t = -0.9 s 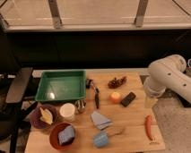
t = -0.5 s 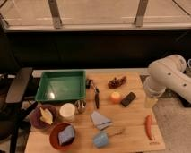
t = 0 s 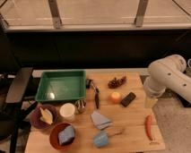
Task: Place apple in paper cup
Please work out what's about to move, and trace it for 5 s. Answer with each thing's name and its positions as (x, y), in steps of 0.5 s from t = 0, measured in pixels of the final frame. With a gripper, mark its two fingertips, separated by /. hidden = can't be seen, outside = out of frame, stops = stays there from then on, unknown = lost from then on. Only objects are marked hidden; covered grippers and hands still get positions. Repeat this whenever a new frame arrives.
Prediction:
red-yellow apple: (115, 98) (115, 98) (115, 98) (115, 98) (115, 98) (115, 98) (115, 98) (115, 98) (115, 98) (115, 97) (109, 96)
robot's right gripper: (147, 109)/(142, 91) (147, 109)/(142, 91) (147, 109)/(142, 91) (147, 108)/(142, 91) (136, 105)/(129, 89) (120, 106)/(113, 91) (116, 106)/(110, 90) (116, 104)/(111, 89) (117, 103)/(113, 89) (117, 105)/(114, 92) (114, 100)/(113, 95)

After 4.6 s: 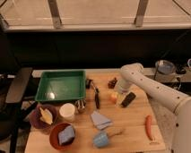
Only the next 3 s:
red-yellow apple: (115, 97) (108, 95) (101, 93) (93, 93) (86, 93) (77, 94) (67, 97)
robot's right gripper: (117, 105)/(114, 92) (114, 98)/(113, 95) (104, 94)/(104, 93) (84, 94)/(84, 93) (83, 94)/(82, 93) (79, 93)/(78, 92) (73, 100)/(64, 92)

